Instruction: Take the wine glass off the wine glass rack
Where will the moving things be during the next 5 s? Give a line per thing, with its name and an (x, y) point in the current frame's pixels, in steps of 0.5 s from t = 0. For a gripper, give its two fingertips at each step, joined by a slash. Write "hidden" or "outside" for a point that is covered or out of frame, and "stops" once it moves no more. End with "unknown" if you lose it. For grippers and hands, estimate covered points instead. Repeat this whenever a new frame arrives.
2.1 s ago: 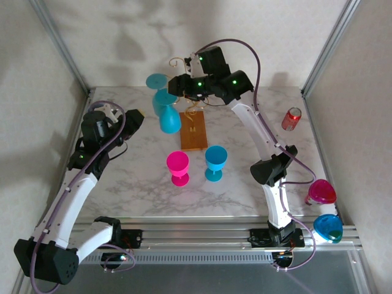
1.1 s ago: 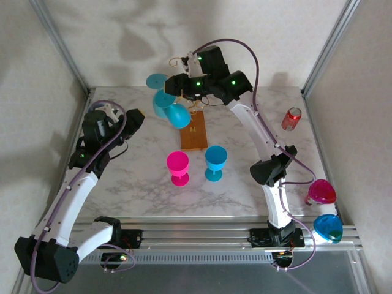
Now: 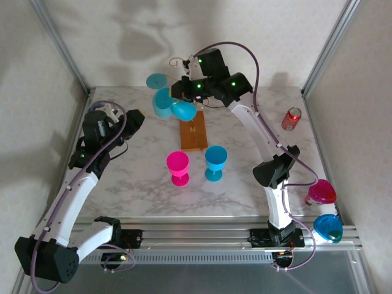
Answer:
blue plastic wine glass: (178, 106) (179, 104) (180, 103) (186, 103) (192, 104) (191, 112) (191, 119) (187, 129) (181, 138) (171, 135) (162, 131)
robot's left gripper: (138, 118)/(142, 113) (138, 118)/(142, 113) (138, 118)/(142, 113) (138, 118)/(142, 113) (138, 118)/(142, 113) (137, 118)/(141, 114) (134, 122)/(138, 117) (132, 133)/(136, 128) (131, 150)/(136, 145) (132, 158)/(137, 153) (134, 158)/(139, 153)
robot's right gripper: (171, 95)/(171, 95) (174, 91)/(174, 91) (175, 88)/(175, 88) (183, 89)/(183, 89) (188, 90)/(188, 90) (187, 97)/(187, 97) (190, 103)/(190, 103) (184, 123)/(184, 123) (170, 148)/(170, 148) (164, 163)/(164, 163) (157, 163)/(157, 163)

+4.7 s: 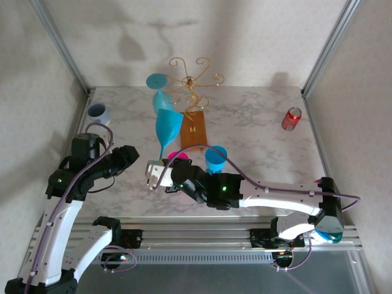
blue plastic wine glass: (167, 133) (159, 129) (164, 124) (166, 126) (166, 126) (166, 127) (163, 128) (165, 127) (164, 127) (164, 125) (164, 124)
robot's left gripper: (132, 158)/(138, 153) (136, 159)/(141, 154) (142, 156)/(145, 150) (144, 155)/(147, 149) (146, 152)/(148, 146) (147, 149)/(149, 143) (146, 150)/(147, 144) (147, 152)/(149, 147) (148, 151)/(149, 145) (148, 149)/(149, 146) (149, 148)/(150, 146)
robot's right gripper: (160, 164)/(160, 164) (155, 161)/(155, 161) (157, 157)/(157, 157) (159, 158)/(159, 158) (161, 157)/(161, 157) (159, 160)/(159, 160) (158, 160)/(158, 160) (159, 159)/(159, 159) (158, 160)/(158, 160) (157, 157)/(157, 157) (157, 156)/(157, 156)

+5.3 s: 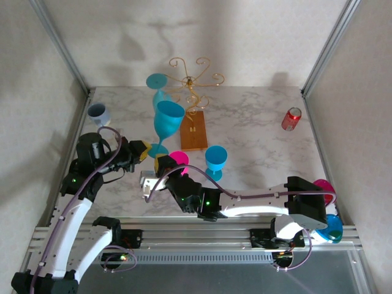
blue plastic wine glass: (166, 124) (167, 126) (165, 124) (165, 124) (165, 127) (165, 129) (165, 129) (165, 130) (169, 130) (179, 128) (199, 124)
robot's left gripper: (150, 146)/(150, 146) (150, 147)/(150, 147) (148, 143)/(148, 143) (147, 142)/(147, 142) (146, 142)/(146, 142) (146, 143)/(146, 143) (145, 144)/(145, 144) (145, 143)/(145, 143) (144, 141)/(145, 140) (142, 143)/(144, 139) (140, 141)/(142, 136)
robot's right gripper: (157, 156)/(157, 156) (157, 158)/(158, 156) (162, 157)/(165, 151) (171, 148)/(179, 138) (183, 122)/(195, 110) (171, 132)/(181, 123) (165, 132)/(174, 125) (168, 128)/(169, 127) (171, 127)/(171, 127) (179, 125)/(179, 125) (201, 121)/(201, 121)

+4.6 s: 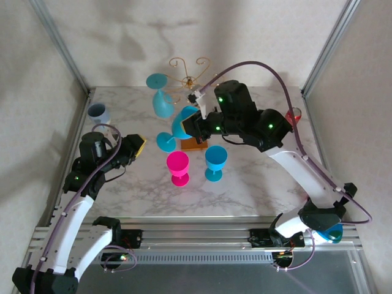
blue plastic wine glass: (181, 127) (204, 123) (227, 119) (233, 122) (231, 127) (229, 132) (226, 136) stops
robot's right gripper: (182, 125)/(182, 125) (206, 121)/(206, 121) (231, 110)/(231, 110) (228, 118)/(228, 118) (227, 120)/(227, 120) (226, 124)/(226, 124) (221, 130)/(221, 130) (220, 131)/(220, 131) (218, 131)/(223, 130) (218, 127)/(224, 126) (224, 122)/(232, 120)

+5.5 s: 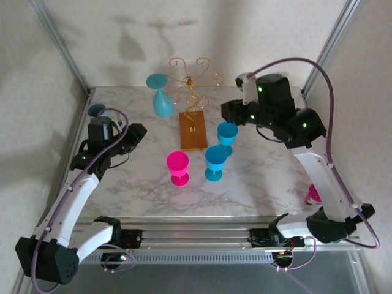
robot's left gripper: (143, 133)/(146, 129) (143, 120)/(146, 116) (142, 117)/(144, 113) (139, 114)/(142, 110) (139, 117)/(141, 113) (137, 118)/(140, 114) (137, 118)/(139, 114) stops
robot's right gripper: (223, 108)/(230, 106) (180, 88)/(189, 86) (167, 83)/(175, 84) (166, 77)/(172, 78) (165, 79)/(171, 80) (165, 78)/(170, 79) (164, 79)/(169, 80) (163, 78)/(167, 79) stops

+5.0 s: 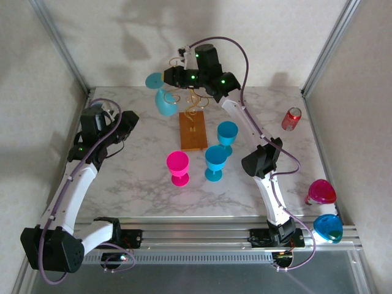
light blue plastic wine glass: (162, 96) (163, 94) (163, 87) (162, 85) (161, 82) (163, 81) (167, 81) (171, 81) (173, 84) (171, 87) (167, 90)
robot's right gripper: (162, 78)/(165, 79) (163, 78)/(165, 79) (163, 78)/(163, 78) (162, 76)/(162, 76) (163, 73)/(163, 73) (163, 71)/(163, 71) (170, 71)/(170, 71) (172, 71)/(172, 71) (176, 73)/(176, 73) (174, 77)/(174, 77) (169, 81)/(169, 81)

